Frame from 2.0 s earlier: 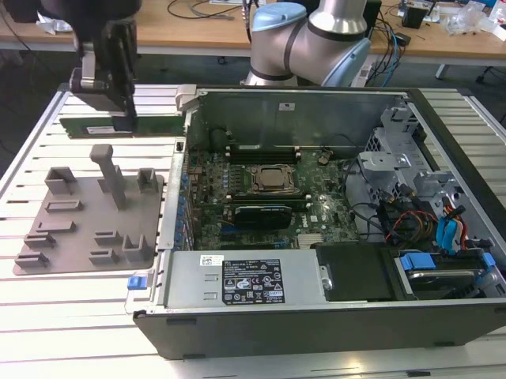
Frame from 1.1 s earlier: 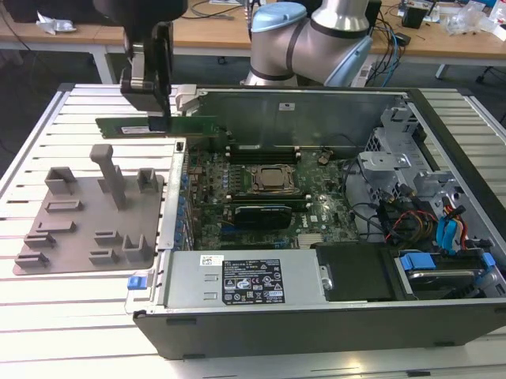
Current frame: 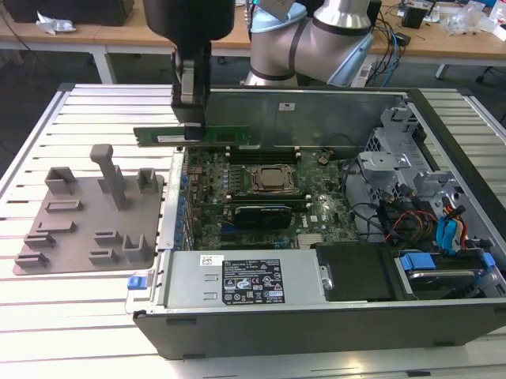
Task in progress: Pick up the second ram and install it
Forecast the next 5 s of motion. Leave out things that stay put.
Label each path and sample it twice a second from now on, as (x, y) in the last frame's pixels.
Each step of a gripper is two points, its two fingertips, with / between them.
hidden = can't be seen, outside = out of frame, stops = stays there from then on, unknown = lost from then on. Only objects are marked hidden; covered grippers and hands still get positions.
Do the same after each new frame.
green RAM stick: (192, 136) (216, 139) (240, 142) (260, 143) (277, 144) (283, 150) (285, 152) (285, 152) (285, 155) (285, 159) (286, 162)
black robot gripper: (193, 139)/(195, 133) (218, 142)/(219, 136) (243, 145)/(243, 139) (263, 146)/(263, 141) (280, 147)/(279, 141) (287, 153)/(286, 147) (289, 154)/(288, 148) (289, 155)/(288, 149) (289, 158)/(288, 152) (289, 161)/(288, 155) (289, 165)/(289, 159)

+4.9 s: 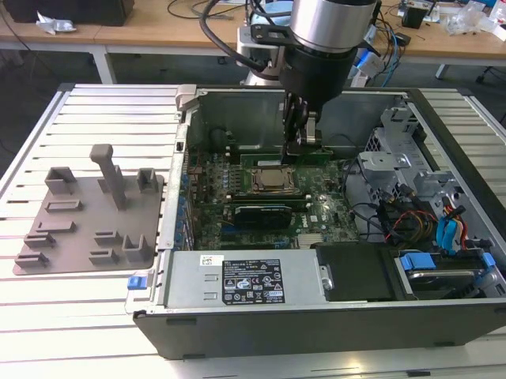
green RAM stick: (285, 161) (286, 168) (286, 173) (286, 179) (285, 184) (282, 186) (278, 188) (274, 190) stops
black robot gripper: (289, 163)/(289, 158) (289, 170)/(289, 164) (290, 175)/(289, 170) (290, 181)/(289, 175) (289, 186)/(289, 181) (285, 188)/(284, 183) (280, 190)/(280, 185) (276, 191)/(275, 187) stops

